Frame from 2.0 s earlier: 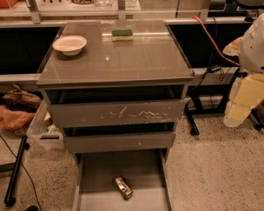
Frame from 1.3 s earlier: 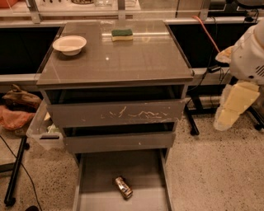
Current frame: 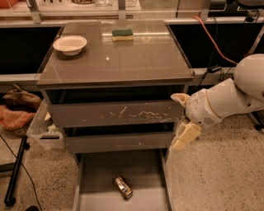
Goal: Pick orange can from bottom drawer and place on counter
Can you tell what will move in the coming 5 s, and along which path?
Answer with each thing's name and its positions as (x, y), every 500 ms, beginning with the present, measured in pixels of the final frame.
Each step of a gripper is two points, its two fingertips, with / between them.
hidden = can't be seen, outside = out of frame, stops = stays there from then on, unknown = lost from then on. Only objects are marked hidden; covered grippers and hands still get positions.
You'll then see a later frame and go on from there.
robot gripper: (174, 150)/(172, 96) (158, 157)/(163, 107) (144, 162)/(152, 116) (138, 163)/(148, 118) (134, 168)/(145, 126) (130, 174)/(143, 134) (129, 175)/(144, 137) (125, 178)/(140, 141) (119, 185)/(134, 150) (117, 191)/(131, 157) (117, 193)/(131, 159)

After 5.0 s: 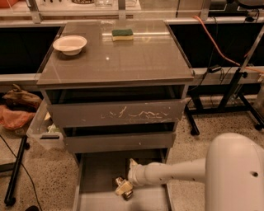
robot gripper: (117, 193)/(131, 159) (114, 196)/(131, 164) (112, 198)/(128, 166) (109, 198)/(124, 166) (108, 198)/(123, 167) (109, 200)/(124, 168) (110, 201)/(125, 170) (110, 201)/(126, 171) (111, 202)/(127, 173) (112, 202)/(126, 175) (113, 197)/(124, 178)

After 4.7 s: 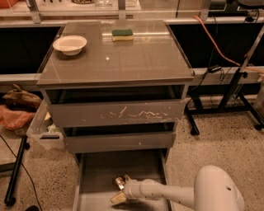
orange can: (124, 188) (122, 190) (122, 189) (124, 186) (125, 183) (120, 181) (116, 178) (113, 173) (114, 165) (117, 149) (123, 117)
robot gripper: (112, 201)/(126, 176) (113, 195)/(122, 179) (115, 191)/(122, 179) (116, 188)/(123, 177) (118, 186)/(124, 174) (113, 184)/(119, 170) (109, 182)/(115, 167) (106, 178)/(112, 161) (107, 171)/(112, 153) (110, 155)/(115, 137) (117, 123)/(122, 105)

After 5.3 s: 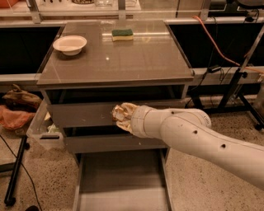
orange can: (124, 117) (122, 93) (118, 53) (120, 50) (124, 43) (124, 45) (120, 48) (118, 55) (118, 57) stops
robot gripper: (117, 123)/(123, 105) (116, 101)/(120, 80) (112, 62)/(115, 37) (114, 59)/(117, 35) (118, 51)/(121, 29) (116, 50)/(120, 32) (113, 51)/(116, 35) (111, 58)/(113, 43) (111, 59)/(113, 45) (111, 62)/(114, 44) (113, 68)/(116, 41)

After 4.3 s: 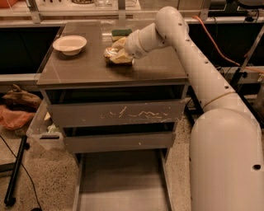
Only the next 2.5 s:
robot gripper: (111, 59)/(113, 45) (112, 66)/(115, 42) (114, 73)/(117, 39) (115, 77)/(118, 37) (118, 72)/(121, 29) (120, 66)/(124, 21)

